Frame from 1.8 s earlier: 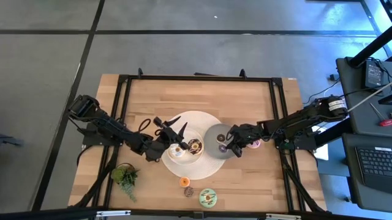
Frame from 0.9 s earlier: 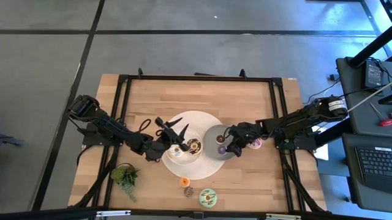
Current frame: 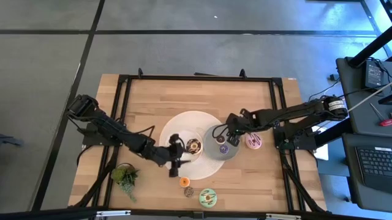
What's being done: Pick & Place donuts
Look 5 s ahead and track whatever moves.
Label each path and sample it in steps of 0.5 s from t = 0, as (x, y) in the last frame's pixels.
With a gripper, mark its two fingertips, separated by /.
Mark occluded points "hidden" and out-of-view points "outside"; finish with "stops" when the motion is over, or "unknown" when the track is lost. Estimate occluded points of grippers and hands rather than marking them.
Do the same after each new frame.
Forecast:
small orange donut: (184, 182) (184, 182) (184, 182) (185, 182) (187, 176) (191, 161) (195, 147) (198, 138) (201, 129) stops
robot's left gripper: (191, 153)/(191, 161) (185, 168)/(183, 175) (187, 174)/(185, 182) (187, 175)/(186, 182) (186, 177)/(185, 182) (188, 181)/(188, 181) (194, 142)/(194, 143) (197, 119)/(197, 119) (201, 122)/(201, 122) (203, 123)/(203, 124) (203, 123)/(204, 125)
robot's right gripper: (229, 131)/(231, 126) (229, 129)/(232, 125) (229, 129)/(231, 125) (229, 129)/(232, 125) (229, 129)/(232, 125) (229, 129)/(231, 124) (221, 128)/(223, 123) (207, 125)/(209, 119) (205, 131)/(206, 126) stops

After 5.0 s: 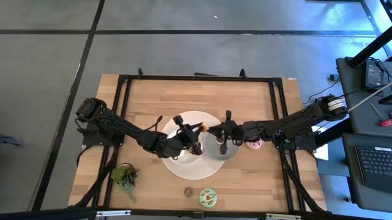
small orange donut: (204, 127) (205, 127) (221, 137) (228, 137) (230, 142) (229, 141) (229, 141) (228, 141) (229, 141) (231, 140) (232, 140)
robot's left gripper: (203, 123)/(204, 125) (196, 127)/(201, 133) (193, 128)/(198, 135) (195, 130)/(198, 136) stops
robot's right gripper: (206, 129)/(206, 128) (208, 129)/(208, 129) (226, 138)/(226, 138) (232, 139)/(232, 139) (233, 142)/(233, 142) (232, 142)/(232, 142) (232, 142)/(232, 142) (231, 142)/(231, 142) (232, 144)/(234, 141) (237, 140)/(239, 136) (258, 135)/(262, 132)

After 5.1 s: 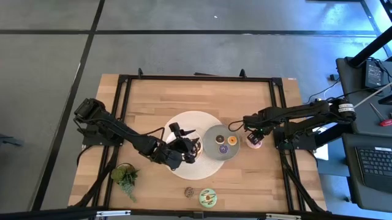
pink striped donut: (254, 141) (253, 141) (253, 140) (253, 139) (234, 126) (215, 118) (211, 121) (209, 123) (209, 124) (197, 132) (189, 142)
robot's left gripper: (196, 130)/(199, 137) (197, 131)/(200, 138) (196, 131)/(199, 138) (197, 132)/(199, 139) (199, 129)/(202, 136) (202, 121)/(206, 126) (203, 120)/(207, 126) (204, 122)/(207, 126) (205, 124)/(205, 124) (197, 126)/(197, 126) (182, 143)/(182, 143)
robot's right gripper: (259, 136)/(263, 132) (256, 137)/(260, 134) (256, 141)/(259, 138) (256, 137)/(256, 136) (241, 116)/(241, 115) (221, 116)/(221, 116) (217, 121)/(218, 120) (214, 123)/(214, 123) (214, 124)/(215, 123) (215, 130)/(218, 121) (217, 129)/(220, 120)

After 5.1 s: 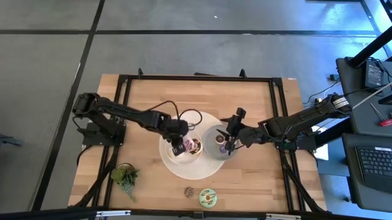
pink striped donut: (189, 144) (184, 141) (185, 140) (183, 141) (181, 142) (182, 140) stops
robot's left gripper: (182, 143)/(182, 143) (179, 140)/(179, 141) (181, 138)/(181, 138) (180, 139)/(181, 142) (175, 139)/(178, 143) (175, 137)/(178, 144) (175, 134)/(179, 141) (175, 133)/(177, 141) (182, 141)/(184, 150) (190, 170)/(189, 181) (191, 187)/(189, 197)
robot's right gripper: (217, 129)/(220, 120) (219, 130)/(223, 121) (219, 130)/(223, 121) (219, 130)/(223, 121) (219, 130)/(223, 121) (219, 130)/(223, 121) (219, 130)/(223, 121) (220, 145)/(220, 136) (214, 152)/(214, 143) (209, 161)/(208, 152) (209, 162)/(209, 152)

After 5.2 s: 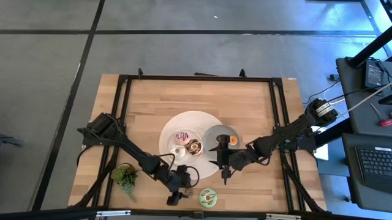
small brown sprinkled donut: (189, 192) (189, 192) (189, 192) (188, 192) (188, 186) (190, 157) (193, 134) (194, 137) (197, 138) (205, 140) (214, 142)
robot's left gripper: (191, 187)/(188, 197) (192, 181)/(190, 191) (192, 182)/(190, 192) (191, 185)/(189, 192) (191, 189)/(190, 192) (195, 160)/(195, 160) (191, 131)/(192, 132) (193, 133)/(193, 134) (193, 133)/(194, 135) (187, 133)/(191, 139) (179, 144)/(183, 152)
robot's right gripper: (209, 161)/(209, 151) (209, 161)/(209, 151) (210, 161)/(210, 151) (212, 162)/(213, 153) (212, 165)/(213, 155) (209, 160)/(210, 150) (200, 144)/(204, 135) (195, 142)/(197, 135) (196, 139)/(196, 139) (201, 140)/(201, 140) (217, 145)/(217, 145)

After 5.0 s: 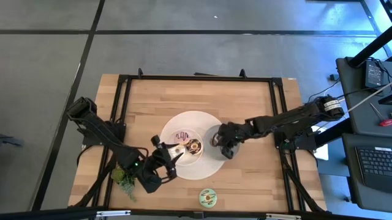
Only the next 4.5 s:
robot's left gripper: (179, 144)/(183, 152) (179, 146)/(182, 153) (178, 145)/(182, 153) (179, 147)/(182, 154) (179, 147)/(182, 155) (179, 148)/(182, 156) (179, 154)/(181, 162) (180, 160)/(182, 169) (181, 162)/(183, 170) (182, 163)/(182, 171)
robot's right gripper: (217, 145)/(217, 145) (218, 148)/(218, 147) (216, 151)/(216, 151) (216, 151)/(216, 150) (215, 151)/(216, 149) (213, 146)/(214, 143) (210, 171)/(209, 167) (208, 189)/(206, 183) (208, 195)/(204, 184) (207, 196)/(204, 186)

